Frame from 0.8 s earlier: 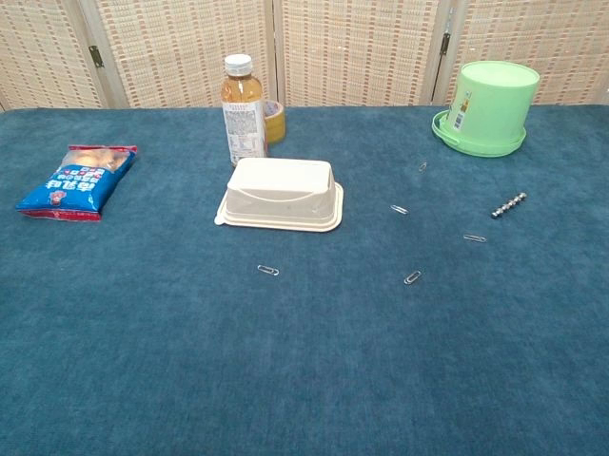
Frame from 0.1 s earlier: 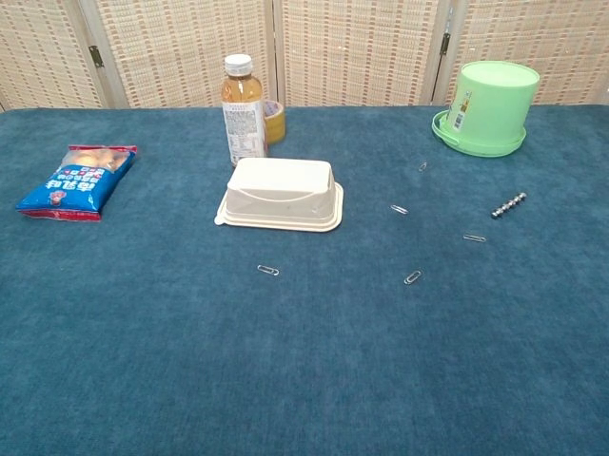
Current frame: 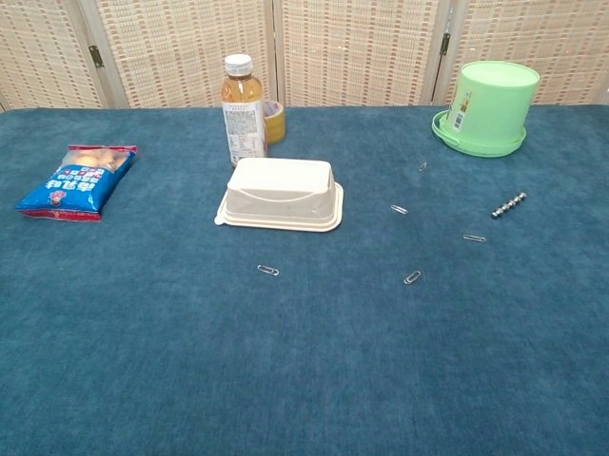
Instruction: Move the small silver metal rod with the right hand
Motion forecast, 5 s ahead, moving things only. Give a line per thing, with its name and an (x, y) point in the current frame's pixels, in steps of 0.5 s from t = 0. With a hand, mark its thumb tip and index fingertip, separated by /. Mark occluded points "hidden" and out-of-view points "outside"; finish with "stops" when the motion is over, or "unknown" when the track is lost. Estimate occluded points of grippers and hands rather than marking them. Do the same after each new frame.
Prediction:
silver beaded metal rod: (509, 205) (509, 205) (509, 205) (509, 205) (509, 205) (508, 204) (509, 204) (507, 191) (492, 182) (480, 191) (470, 213)
right robot hand: outside (580, 202)/(558, 178) (541, 208)/(524, 193) (518, 215)/(504, 204) (507, 218)/(494, 208) (497, 218)/(486, 210) (498, 219)/(493, 211) (496, 206)/(492, 198) (482, 192)/(479, 184) (473, 191)/(473, 183) (466, 207)/(467, 198)

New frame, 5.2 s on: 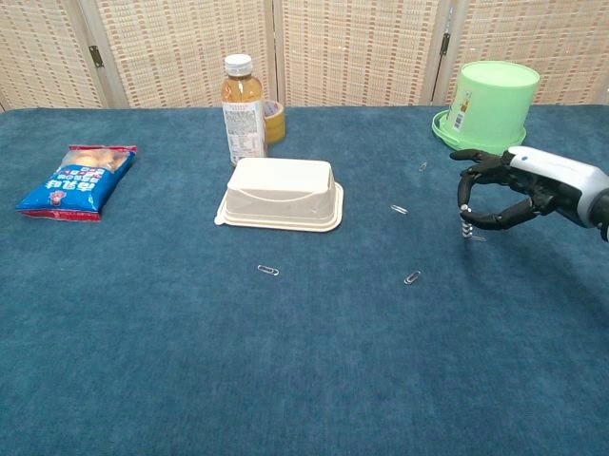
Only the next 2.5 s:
silver beaded metal rod: (466, 221) (484, 194) (558, 190) (592, 206) (542, 235) (542, 235)
silver paper clip: (475, 238) (493, 206) (568, 192) (606, 202) (573, 240) (573, 240)
right robot hand: (462, 215)/(463, 206) (481, 189)/(482, 180) (550, 193)/(550, 184) (580, 213)/(579, 203) (586, 206)/(543, 141) outside

